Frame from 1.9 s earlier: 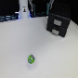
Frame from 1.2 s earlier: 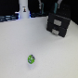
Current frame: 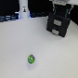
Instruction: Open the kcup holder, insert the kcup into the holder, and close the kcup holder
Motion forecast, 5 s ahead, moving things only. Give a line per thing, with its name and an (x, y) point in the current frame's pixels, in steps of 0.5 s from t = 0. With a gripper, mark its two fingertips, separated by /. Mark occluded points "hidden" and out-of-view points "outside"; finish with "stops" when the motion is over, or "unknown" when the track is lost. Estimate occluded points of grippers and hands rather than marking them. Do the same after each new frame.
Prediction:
black k-cup holder drawer with silver handle: (59, 21) (59, 21) (59, 21) (59, 21) (59, 21) (59, 21) (59, 21) (58, 23) (58, 24) (57, 26) (57, 28)
robot gripper: (54, 15)/(66, 17) (54, 17)/(65, 20) (54, 20)/(64, 23) (54, 23)/(63, 25) (54, 23)/(62, 26) (54, 23)/(62, 25) (54, 23)/(61, 25) (53, 25)/(61, 28) (52, 29)/(60, 31) (51, 32)/(60, 35) (50, 34)/(59, 38)

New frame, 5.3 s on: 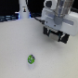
robot gripper: (49, 36)/(58, 40) (48, 37)/(58, 43) (45, 38)/(56, 47) (39, 42)/(48, 55) (36, 47)/(41, 64) (33, 54)/(38, 75) (32, 57)/(36, 76) (32, 55)/(36, 75) (32, 54)/(36, 74) (32, 53)/(36, 72) (31, 52)/(34, 69)

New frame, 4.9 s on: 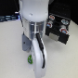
white k-cup with green lid: (31, 62) (31, 62) (31, 62) (31, 62) (31, 62) (31, 62) (32, 60) (36, 54) (45, 41) (53, 30) (59, 20)
robot gripper: (31, 52)/(34, 70) (31, 48)/(34, 65) (29, 52)/(32, 69) (29, 53)/(32, 70) (29, 55)/(32, 72) (29, 57)/(32, 72) (31, 57)/(33, 66) (35, 49)/(38, 60) (43, 38)/(48, 47) (49, 28)/(57, 34) (55, 21)/(63, 23)

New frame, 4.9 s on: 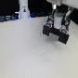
white k-cup with green lid: (58, 21) (63, 17) (65, 15) (64, 15) (64, 17) (63, 18) (62, 19) (61, 18) (60, 18) (60, 18) (60, 19)
robot gripper: (54, 21)/(62, 24) (59, 17)/(66, 20) (61, 16)/(68, 18) (60, 16)/(68, 18) (60, 17)/(67, 19) (59, 19)/(66, 21) (59, 20)/(65, 22) (58, 18)/(65, 21) (57, 18)/(63, 20) (57, 19)/(63, 21) (56, 19)/(63, 21)

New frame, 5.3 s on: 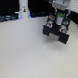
white k-cup with green lid: (60, 19) (59, 20) (58, 21) (58, 23) (58, 23) (57, 24) (57, 24) (57, 24) hidden hidden hidden
robot gripper: (56, 20)/(63, 22) (56, 20)/(62, 22) (55, 22)/(62, 24) (54, 24)/(61, 26) (54, 24)/(63, 26) (54, 23)/(65, 25) (55, 21)/(67, 23) (55, 21)/(69, 23) (54, 27)/(68, 30) (52, 36)/(66, 40) (50, 41)/(63, 42)

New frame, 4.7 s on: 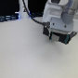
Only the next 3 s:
black k-cup holder drawer with silver handle: (57, 29) (57, 29) (57, 27) (58, 25) (58, 23) (59, 21) (59, 21)
robot gripper: (51, 40)/(66, 44) (50, 42)/(61, 42) (53, 39)/(63, 38) (56, 34)/(65, 33) (57, 30)/(65, 28) (59, 26)/(66, 24) (64, 20)/(71, 17)

